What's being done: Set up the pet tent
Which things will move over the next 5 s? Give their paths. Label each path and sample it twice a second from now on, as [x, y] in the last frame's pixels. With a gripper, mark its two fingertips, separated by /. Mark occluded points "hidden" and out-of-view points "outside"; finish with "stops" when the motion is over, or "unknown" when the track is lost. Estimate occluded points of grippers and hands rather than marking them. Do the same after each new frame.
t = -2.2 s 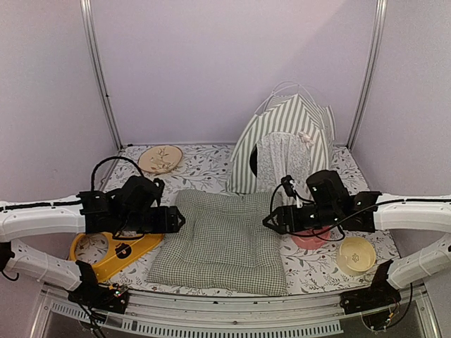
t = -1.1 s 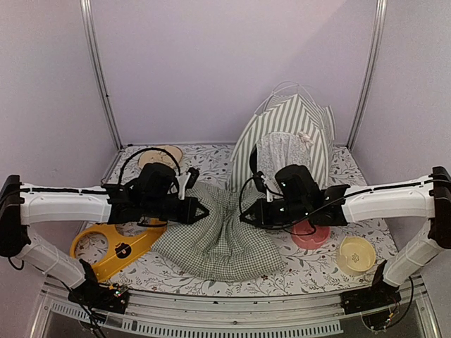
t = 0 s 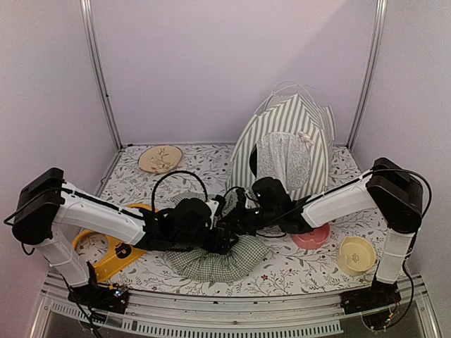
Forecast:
green checked cushion: [217, 240] [207, 240] [200, 226] [197, 218] [201, 217] [212, 214] [222, 211] [235, 211] [251, 204] [273, 205] [291, 200]
striped pet tent with lace curtain: [284, 151] [284, 151] [284, 151] [284, 151] [284, 151] [293, 149] [297, 147] [290, 150] [293, 153] stops
robot's left gripper: [219, 236]/[238, 242] [222, 238]/[222, 238] [206, 222]/[206, 222] [202, 213]/[202, 213] [209, 217]/[209, 217] [216, 224]/[216, 224] [228, 223]/[228, 223] [235, 242]/[235, 242] [239, 234]/[239, 234] [260, 228]/[260, 228] [277, 227]/[277, 227]
robot's right gripper: [216, 225]/[217, 225] [214, 211]/[222, 218] [263, 169]/[283, 178] [270, 165]/[296, 171] [284, 167]/[288, 167] [280, 141]/[281, 141] [274, 151]/[274, 151] [265, 159]/[265, 159] [268, 137]/[269, 137] [270, 131]/[271, 131] [272, 131]/[272, 131]

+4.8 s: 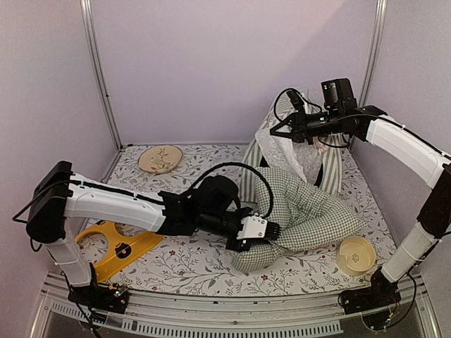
green checked cushion: [290, 217] [292, 180] [278, 181] [262, 175] [264, 177] [267, 183] [271, 188] [276, 188] [277, 189] [280, 186] [276, 188]
striped pet tent with lace curtain: [295, 155] [296, 155] [292, 151] [285, 147] [285, 147] [285, 147] [285, 147] [285, 147] [284, 146] [279, 143] [258, 147]
robot's left gripper: [271, 239]/[271, 239] [278, 195]/[278, 195] [263, 187]/[263, 187] [259, 179]/[259, 179] [260, 179]/[261, 179] [266, 180]/[273, 179] [242, 154]/[257, 155] [229, 154]/[244, 158] [243, 154]/[243, 154] [245, 161]/[245, 161] [236, 173]/[236, 173]
robot's right gripper: [272, 132]/[272, 132] [272, 131]/[272, 131] [275, 142]/[276, 142] [286, 159]/[294, 161] [295, 161]/[310, 168] [278, 156]/[286, 158] [288, 159]/[295, 160] [286, 157]/[305, 159] [267, 158]/[287, 159] [271, 166]/[271, 166] [261, 165]/[262, 165]

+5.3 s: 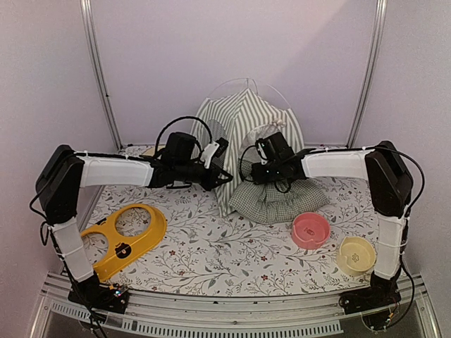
green checked cushion: [274, 189] [271, 187] [265, 179] [257, 172] [259, 180] [259, 181] [259, 180] [258, 182] stops
striped pet tent with lace curtain: [247, 149] [246, 149] [245, 150] [235, 155] [228, 160] [230, 160] [231, 159] [231, 161] [232, 164] stops
robot's left gripper: [232, 179]/[232, 179] [227, 178]/[227, 178] [230, 181]/[230, 181] [237, 189]/[237, 189] [228, 197]/[228, 197] [227, 196]/[227, 196] [229, 194]/[229, 194] [239, 206]/[239, 206] [229, 204]/[229, 204] [215, 192]/[219, 200] [217, 124]/[238, 128]
robot's right gripper: [252, 174]/[264, 172] [281, 158]/[304, 156] [290, 185]/[292, 184] [267, 146]/[268, 146] [265, 153]/[282, 157] [252, 192]/[272, 179] [254, 206]/[258, 203] [241, 164]/[241, 164] [243, 183]/[254, 181] [281, 191]/[302, 191] [291, 198]/[311, 201]

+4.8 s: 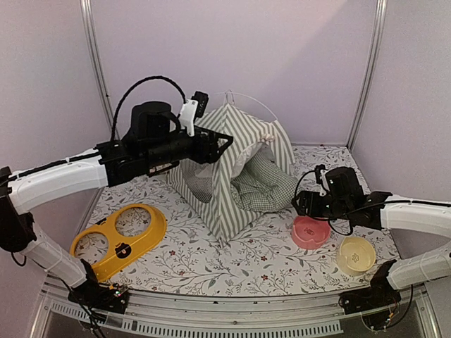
striped pet tent with lace curtain: [229, 167] [232, 163] [236, 160] [244, 161] [257, 161] [257, 163] [256, 163] [257, 162] [261, 161] stops
robot's left gripper: [215, 136]/[233, 141] [232, 128]/[235, 129] [245, 127]/[245, 127] [237, 127]/[237, 127] [236, 125]/[236, 125] [237, 125]/[237, 125] [239, 125]/[239, 125] [240, 124]/[240, 124] [245, 123]/[245, 123] stops
robot's right gripper: [293, 200]/[314, 202] [284, 195]/[288, 196] [265, 167]/[265, 167] [267, 177]/[284, 177] [273, 183]/[295, 184] [287, 175]/[308, 179] [263, 183]/[263, 183] [280, 188]/[284, 188] [261, 177]/[285, 172] [251, 170]/[278, 164] [259, 155]/[259, 155]

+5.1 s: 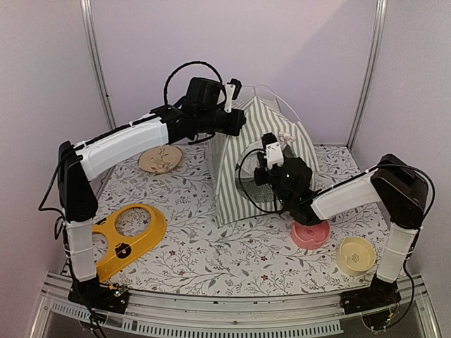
green checked cushion: [260, 186] [261, 183] [265, 180] [271, 177] [282, 174] [299, 172] [311, 171] hidden hidden hidden hidden
striped pet tent with lace curtain: [261, 160] [259, 156] [263, 154] [272, 152] [284, 150] [300, 149] [312, 149] stops
yellow double bowl holder: [118, 240] [118, 240] [118, 240] [118, 240] [118, 240] [118, 240] [118, 240] [128, 238] [175, 225] [186, 223] [186, 223]
robot's left gripper: [244, 121]/[244, 121] [241, 114]/[241, 114] [251, 115]/[251, 115] [263, 113]/[263, 113] [251, 100]/[269, 109] [173, 119]/[194, 114] [131, 205]/[151, 190] [153, 211]/[174, 199] [223, 215]/[247, 211] [213, 187]/[237, 184] [172, 188]/[193, 182]
robot's right gripper: [259, 152]/[259, 152] [259, 128]/[259, 128] [279, 137]/[300, 131] [303, 135]/[312, 134] [333, 131]/[334, 131] [343, 123]/[368, 126] [316, 158]/[341, 159] [313, 193]/[338, 195] [309, 200]/[334, 200] [301, 209]/[325, 208] [292, 218]/[312, 216]

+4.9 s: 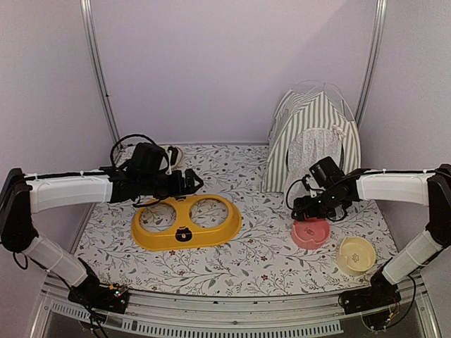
yellow double bowl holder: [186, 223] [186, 223] [187, 223] [210, 221] [224, 220] stops
pink bowl: [311, 230] [311, 230] [310, 230] [309, 230] [310, 229] [280, 210] [253, 205] stops
robot's left gripper: [181, 190]/[203, 184] [146, 193]/[166, 184] [127, 215]/[144, 202] [158, 223]/[176, 212] [170, 215]/[189, 206] [159, 203]/[179, 194] [156, 202]/[175, 193] [156, 203]/[174, 194] [157, 201]/[175, 192] stops
robot's right gripper: [293, 215]/[315, 213] [283, 222]/[304, 219] [282, 235]/[300, 231] [286, 234]/[293, 233] [291, 231]/[293, 230] [250, 201]/[253, 200] [233, 206]/[237, 204] [249, 207]/[264, 200] [315, 249]/[338, 246] [329, 252]/[351, 254] [325, 260]/[332, 260]

